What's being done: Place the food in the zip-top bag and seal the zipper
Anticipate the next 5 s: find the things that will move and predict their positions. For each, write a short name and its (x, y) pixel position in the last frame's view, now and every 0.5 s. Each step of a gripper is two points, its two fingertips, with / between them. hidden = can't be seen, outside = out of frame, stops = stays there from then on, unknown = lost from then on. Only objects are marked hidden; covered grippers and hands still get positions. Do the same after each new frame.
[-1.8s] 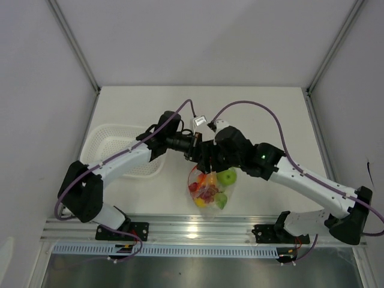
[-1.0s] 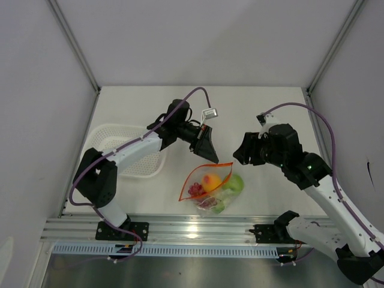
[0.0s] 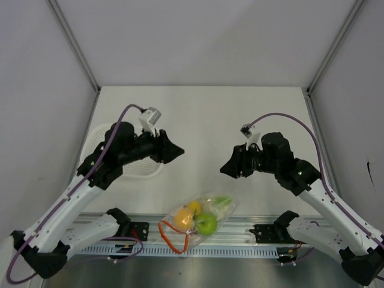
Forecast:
robot's left gripper: (176, 147)/(185, 151) (177, 183)/(178, 183) (168, 194)/(169, 194) (161, 204)/(167, 212) (165, 176)/(172, 188) (159, 179)/(164, 199) (169, 197)/(166, 218) (165, 174)/(171, 191) (159, 164)/(169, 177) stops
robot's right gripper: (221, 169)/(227, 166) (208, 176)/(215, 172) (209, 175)/(216, 171) (209, 175)/(216, 170) (207, 174)/(214, 170) (211, 170)/(218, 166) (212, 170)/(220, 166) (201, 208)/(203, 195) (192, 243)/(192, 227) (189, 238)/(190, 222) (189, 241)/(189, 226)

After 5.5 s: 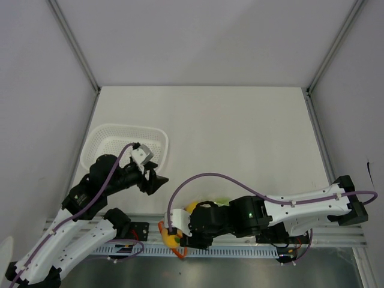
clear zip-top bag of food with orange zipper: (197, 222) (197, 223) (197, 223) (197, 223) (197, 219) (197, 207) (204, 202) (211, 201) (212, 201) (213, 200) (207, 190)
robot's left gripper: (158, 165)/(168, 178) (157, 165)/(168, 178) (157, 166)/(167, 179) (156, 166)/(167, 179) (155, 164)/(168, 180) (153, 160)/(166, 180) (166, 162)/(178, 179) (168, 168)/(182, 178) (180, 172)/(192, 181) (191, 175)/(195, 180) (194, 177)/(194, 177)
robot's right gripper: (188, 245)/(188, 232) (184, 244)/(184, 240) (184, 245)/(183, 235) (187, 243)/(187, 236) (186, 237)/(186, 237) (201, 186)/(201, 186) (217, 182)/(217, 182) (228, 182)/(228, 182) (228, 182)/(228, 182) (228, 182)/(228, 182) (230, 173)/(230, 173)

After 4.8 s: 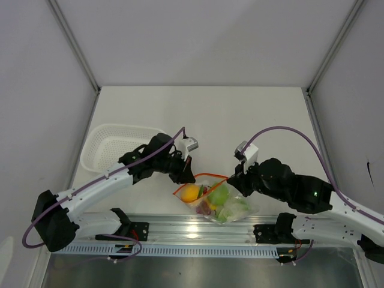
clear zip-top bag of food with orange zipper: (214, 199) (193, 176) (207, 181) (222, 185) (222, 183) (218, 179) (217, 184) (214, 187) (212, 192) (211, 204) (212, 198)
robot's left gripper: (195, 181)/(195, 181) (199, 159)/(199, 159) (191, 178)/(191, 178) (186, 167)/(189, 172) (183, 167)/(192, 178) (184, 167)/(191, 175) (180, 166)/(186, 179) (177, 153)/(183, 174) (192, 160)/(192, 189) (203, 159)/(201, 186) (210, 176)/(200, 200)
robot's right gripper: (229, 178)/(229, 178) (230, 169)/(230, 169) (232, 170)/(232, 170) (232, 158)/(232, 158) (230, 160)/(230, 160) (226, 159)/(226, 159) (229, 156)/(229, 156) (224, 163)/(224, 163) (217, 173)/(217, 173) (214, 181)/(214, 181) (213, 183)/(213, 183)

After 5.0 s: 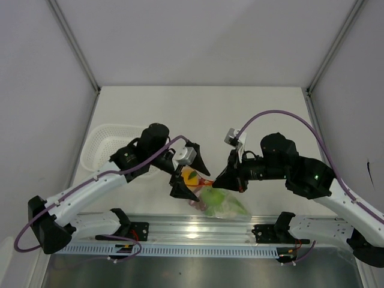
clear zip-top bag of food with orange zipper: (212, 197) (205, 202) (191, 198) (189, 200) (187, 198) (187, 199) stops
robot's left gripper: (210, 176)/(200, 200) (204, 186)/(203, 189) (201, 177)/(201, 177) (200, 193)/(200, 193) (198, 186)/(198, 186) (197, 188)/(197, 188) (196, 188)/(196, 188) (199, 178)/(193, 198) (205, 168)/(207, 188) (207, 170)/(210, 185) (209, 171)/(211, 183)
robot's right gripper: (213, 183)/(213, 183) (214, 176)/(214, 176) (210, 175)/(220, 166) (219, 176)/(231, 168) (211, 186)/(217, 179) (205, 188)/(208, 183) (209, 187)/(209, 187) stops

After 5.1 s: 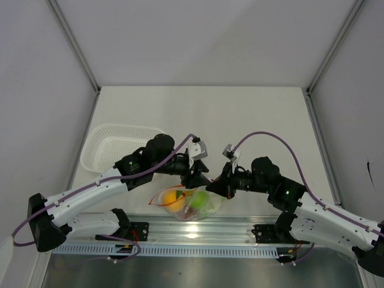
clear zip-top bag of food with orange zipper: (188, 201) (190, 200) (192, 202) (190, 204) (189, 203) (192, 203) (197, 202) (206, 198) (203, 198) stops
robot's left gripper: (209, 172)/(211, 183) (211, 179)/(211, 179) (207, 181)/(207, 181) (206, 186)/(206, 186) (207, 183)/(207, 183) (207, 186)/(207, 186) (206, 184)/(206, 184) (204, 183)/(204, 183) (200, 183)/(200, 183) stops
robot's right gripper: (206, 188)/(206, 188) (208, 183)/(208, 183) (214, 176)/(214, 176) (206, 188)/(209, 182) (208, 193)/(211, 184) (202, 195)/(204, 189) (203, 188)/(203, 188) (211, 178)/(211, 178) (211, 180)/(211, 180) (206, 186)/(209, 179) (202, 185)/(202, 185)

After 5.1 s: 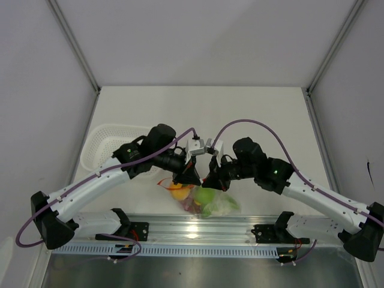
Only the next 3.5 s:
clear zip-top bag of food with orange zipper: (201, 197) (215, 186) (215, 182) (221, 180) (228, 164) (235, 148) stops
robot's left gripper: (201, 183)/(201, 183) (195, 178)/(195, 178) (187, 179)/(187, 179) (180, 180)/(182, 186) (170, 160)/(180, 182) (170, 166)/(179, 188) (172, 170)/(180, 191) (174, 169)/(185, 185)
robot's right gripper: (202, 184)/(202, 184) (224, 164)/(224, 164) (241, 158)/(241, 158) (242, 159)/(242, 159) (241, 144)/(241, 144) (256, 127)/(256, 127) (249, 116)/(267, 122) (252, 135)/(272, 142)

